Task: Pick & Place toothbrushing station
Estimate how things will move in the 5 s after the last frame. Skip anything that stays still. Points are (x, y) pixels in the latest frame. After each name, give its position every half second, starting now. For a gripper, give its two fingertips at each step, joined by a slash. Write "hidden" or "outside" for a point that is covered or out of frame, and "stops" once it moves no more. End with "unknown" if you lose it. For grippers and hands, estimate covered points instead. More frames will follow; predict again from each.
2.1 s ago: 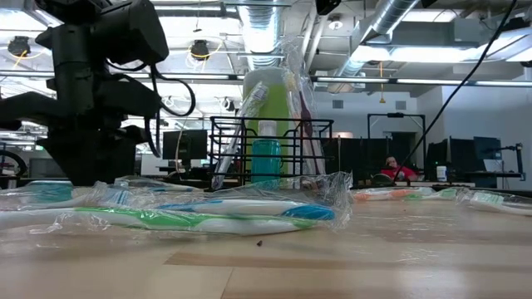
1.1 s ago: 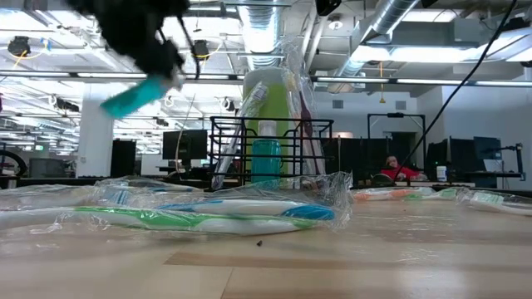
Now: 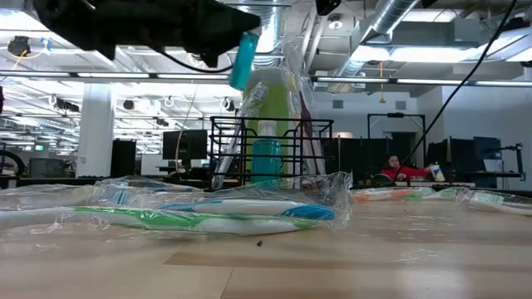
small teal bottle: (245, 55) (263, 64) (284, 87) (289, 97) (289, 101) (288, 110) (286, 121) (280, 150) (273, 184) stops
robot's left gripper: (262, 31)/(261, 24) (277, 38)/(277, 32) (301, 56)/(302, 51) (304, 70)/(306, 66) (304, 73)/(306, 69) (302, 81)/(305, 77) (301, 93)/(304, 90) (301, 98)/(304, 94) (301, 97)/(304, 93) (300, 59)/(303, 52) (279, 40)/(280, 33)

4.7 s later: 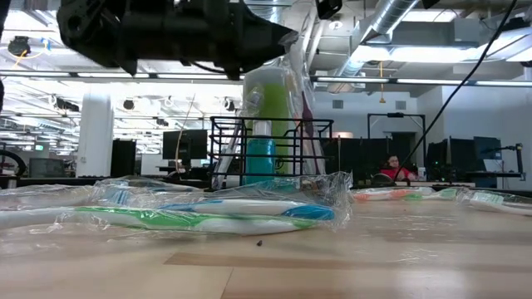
wrapped blue toothbrush: (151, 186) (151, 186) (151, 186) (151, 186) (151, 186) (152, 187) (154, 187) (156, 185) (160, 153) (165, 110) (170, 79)
robot's left gripper: (295, 46)/(297, 39) (259, 52)/(260, 45) (200, 90)/(199, 87) (150, 136)/(152, 138) (131, 158)/(133, 160) (126, 164)/(130, 165) (125, 189)/(129, 192) (127, 190)/(127, 190) (130, 157)/(131, 157) (134, 111)/(134, 111) (143, 75)/(143, 74)
robot's right gripper: outside outside outside outside outside outside outside outside outside outside/(288, 5) (250, 19)/(250, 18)

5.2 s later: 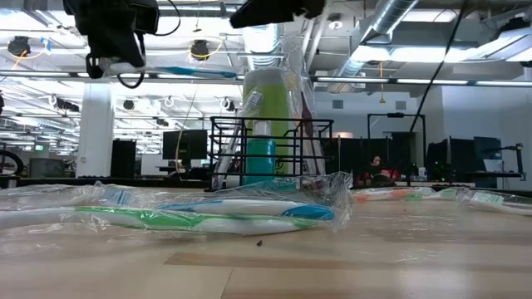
wrapped blue toothbrush: (171, 71) (171, 56) (175, 47) (176, 44) (178, 46) (188, 35) (210, 6) hidden (318, 0) (318, 6) (312, 19)
robot's left gripper: (139, 70)/(139, 69) (135, 56)/(135, 54) (140, 47)/(140, 46) (142, 44)/(142, 42) (143, 42)/(143, 40) (146, 41)/(145, 33) (159, 18)/(158, 10) (165, 19)/(164, 12) (173, 16)/(172, 9) (178, 7)/outside (191, 25)/(191, 19)
robot's right gripper: (234, 26)/(233, 24) (207, 43)/(205, 38) (199, 49)/(197, 37) (183, 54)/(182, 42) (187, 58)/(186, 56) (188, 58)/(188, 57) (193, 19)/(192, 19) outside outside outside (287, 30)/(287, 31)

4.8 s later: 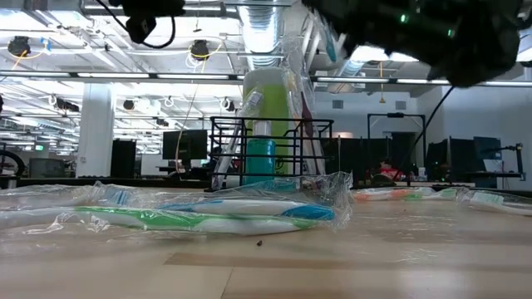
wrapped blue toothbrush: (316, 12) (306, 30) (297, 49) (291, 60) (291, 59) (289, 53) (289, 53) (288, 50) (263, 40) (252, 57) (241, 74)
robot's left gripper: (185, 14)/(184, 7) (200, 34)/(200, 28) (207, 29)/(207, 22) (234, 22)/(234, 17) (272, 24)/(272, 19) (276, 20)/(277, 15) (277, 13)/(277, 12) (277, 9)/(278, 9) outside (236, 12)/(236, 12) (232, 19)/(232, 19)
robot's right gripper: (303, 2)/(303, 2) (282, 37)/(282, 37) (279, 54)/(279, 54) (278, 54)/(278, 55) (278, 54)/(278, 55) (275, 43)/(275, 44) (275, 43)/(275, 44) (274, 44)/(274, 49) stops

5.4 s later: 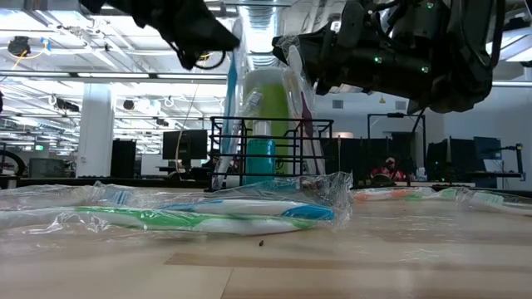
wrapped blue toothbrush: (232, 87) (237, 116) (238, 121) stops
wrapped pink toothbrush: (29, 199) (29, 199) (29, 199) (29, 199) (29, 199) (29, 199) (29, 199) (29, 199) (29, 199) (30, 199) (39, 186)
robot's left gripper: (238, 48)/(238, 48) (248, 77)/(248, 77) (248, 87)/(249, 83) (244, 80)/(244, 69) (224, 85)/(223, 74) (170, 102)/(169, 91) (104, 115)/(105, 102) (52, 158)/(56, 149) (52, 190)/(57, 183) (49, 207)/(53, 204) (61, 188)/(61, 188)
robot's right gripper: (274, 44)/(275, 51) (278, 32)/(278, 40) (289, 20)/(289, 27) (289, 22)/(290, 29) (289, 23)/(289, 30) (288, 22)/(289, 28) (289, 17)/(290, 23) (286, 16)/(287, 22) stops

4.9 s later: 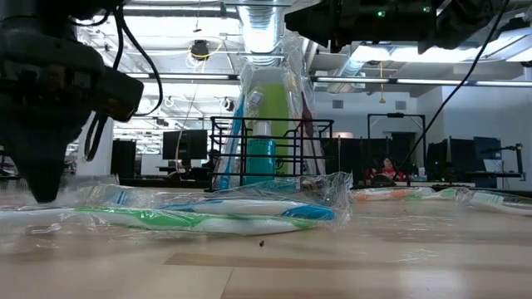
wrapped pink toothbrush: (32, 198) (74, 124) (125, 72) (179, 42) (233, 13) (259, 8) (281, 11) (285, 16) (285, 17) (291, 15) (299, 25)
robot's left gripper: (51, 199)/(51, 199) (131, 99)/(131, 99) (191, 8)/(191, 8) outside outside outside outside outside outside outside outside
robot's right gripper: (286, 19)/(287, 25) (286, 23)/(287, 28) (283, 6)/(283, 14) outside outside outside outside outside outside outside outside

